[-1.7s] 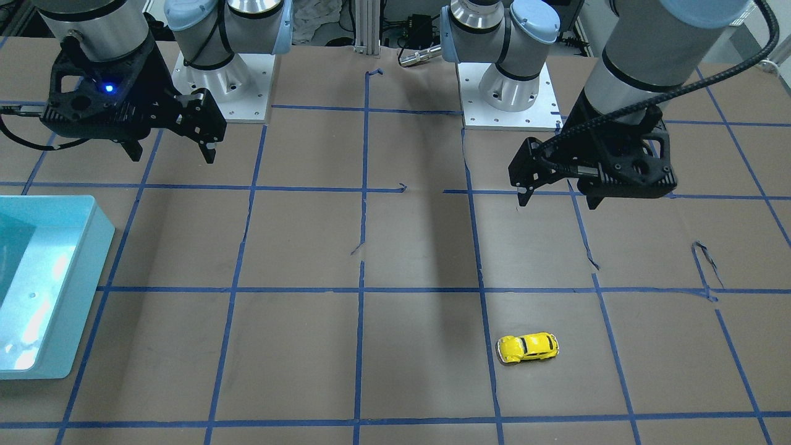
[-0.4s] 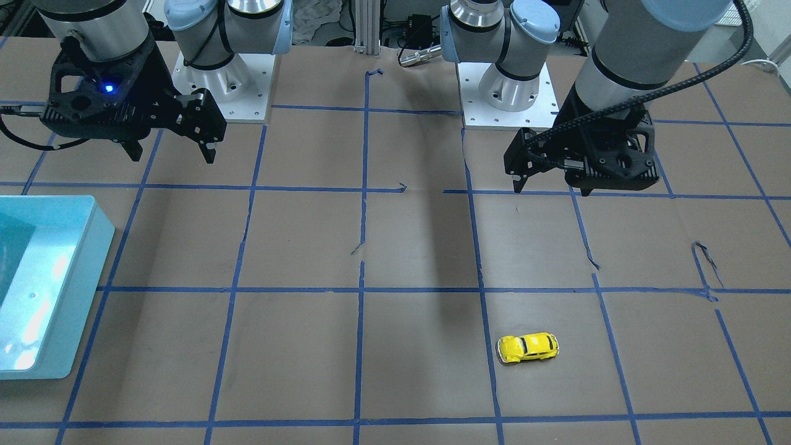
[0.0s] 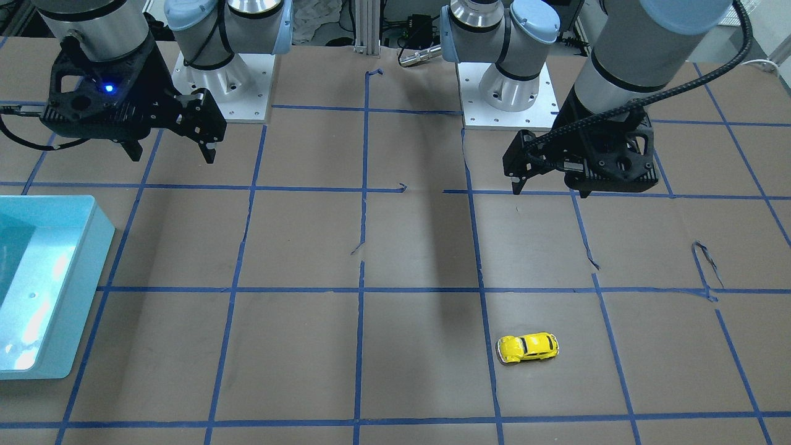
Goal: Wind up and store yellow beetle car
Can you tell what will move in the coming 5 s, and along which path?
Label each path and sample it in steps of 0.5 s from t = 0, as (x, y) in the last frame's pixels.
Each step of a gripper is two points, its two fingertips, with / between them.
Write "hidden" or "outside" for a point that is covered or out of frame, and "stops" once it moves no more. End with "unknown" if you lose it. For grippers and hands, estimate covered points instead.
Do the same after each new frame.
robot's left gripper: (577, 193)/(517, 190) (581, 192)/(521, 191) (583, 194)/(523, 192) (584, 196)/(524, 194) (585, 196)/(525, 195) (584, 197)/(524, 195) (583, 197)/(524, 195) (583, 196)/(524, 195) (583, 196)/(524, 195) (580, 207)/(524, 217) (561, 259)/(526, 289)

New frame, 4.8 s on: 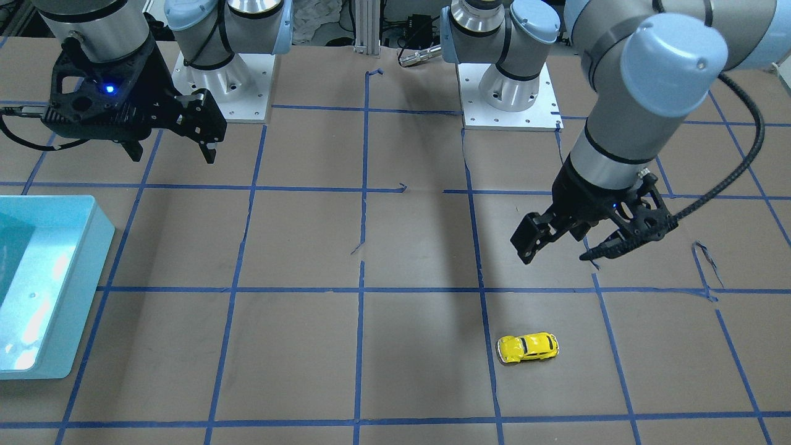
robot's left gripper: (572, 235)/(525, 255) (555, 270)/(533, 309) (544, 284)/(541, 331) (534, 309)/(539, 357) (532, 329)/(539, 377) (530, 321)/(538, 368) (527, 322)/(535, 365) (526, 334)/(531, 357) stops

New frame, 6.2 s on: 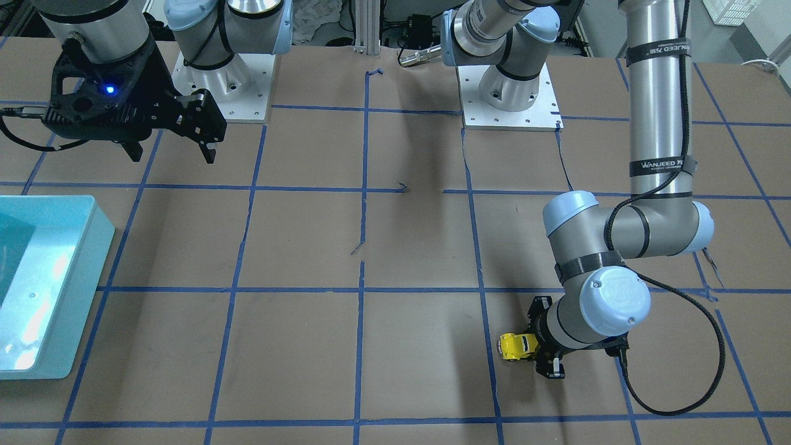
yellow beetle toy car: (528, 346) (535, 346) (543, 345) (551, 345) (560, 344) (561, 343) (554, 344) (479, 346) (404, 348) (351, 349) (298, 351)
robot's left gripper: (527, 335)/(531, 357) (536, 335)/(540, 357) (542, 334)/(545, 357) (550, 334)/(554, 356) (561, 333)/(565, 355) (564, 330)/(568, 356) (568, 318)/(577, 365) (580, 304)/(586, 352) (610, 280)/(594, 325) (649, 218)/(602, 245) (586, 204)/(531, 216)

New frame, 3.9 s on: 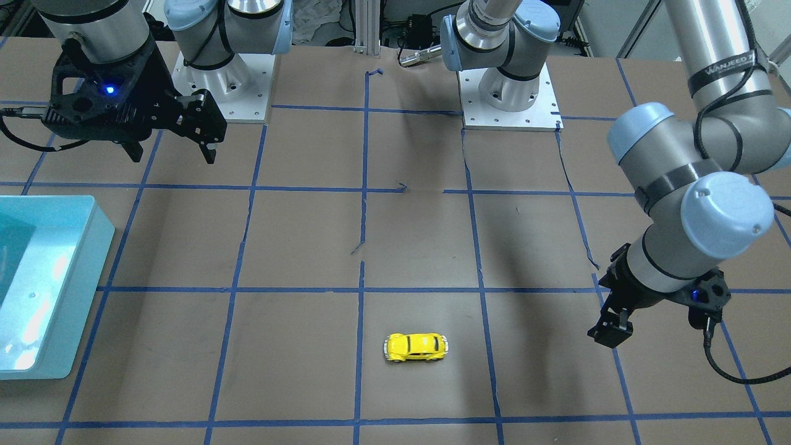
yellow beetle toy car: (415, 347) (362, 349) (309, 350) (277, 351) (277, 351) (277, 351) (277, 351) (277, 351) (259, 349) (171, 338) (83, 327)
robot's left gripper: (600, 287)/(592, 334) (647, 229)/(604, 258) (600, 203)/(546, 218) (576, 199)/(516, 200) (569, 188)/(511, 187) (566, 182)/(509, 182) stops
robot's right gripper: (210, 159)/(142, 157) (209, 159)/(141, 157) (209, 161)/(141, 159) (212, 194)/(145, 194) (226, 301)/(162, 317) (274, 322)/(233, 366) (280, 330)/(270, 381) (286, 333)/(289, 382) (284, 335)/(286, 367) (262, 348)/(262, 373) (127, 332)/(116, 360)

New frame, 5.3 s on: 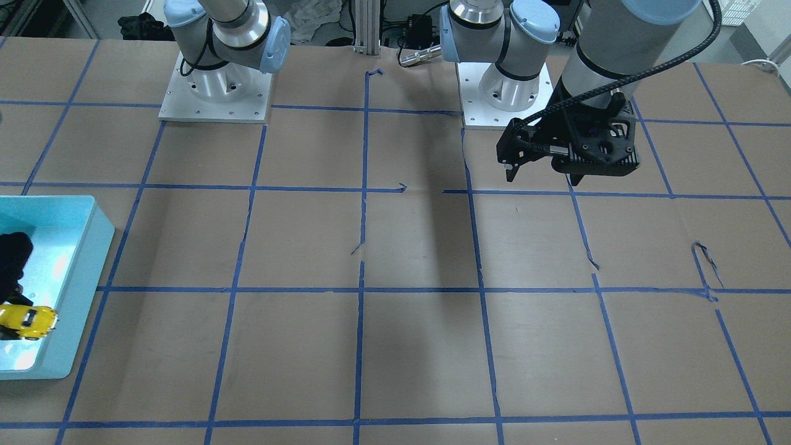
yellow beetle toy car: (23, 320) (7, 302) (20, 298) (25, 300) (25, 305) stops
robot's right gripper: (28, 311)/(15, 340) outside (19, 290)/(14, 312) (24, 293)/(18, 315) (8, 281)/outside outside outside (57, 180)/outside (151, 169)/(79, 207) (194, 165)/(119, 186) (203, 171)/(129, 173)

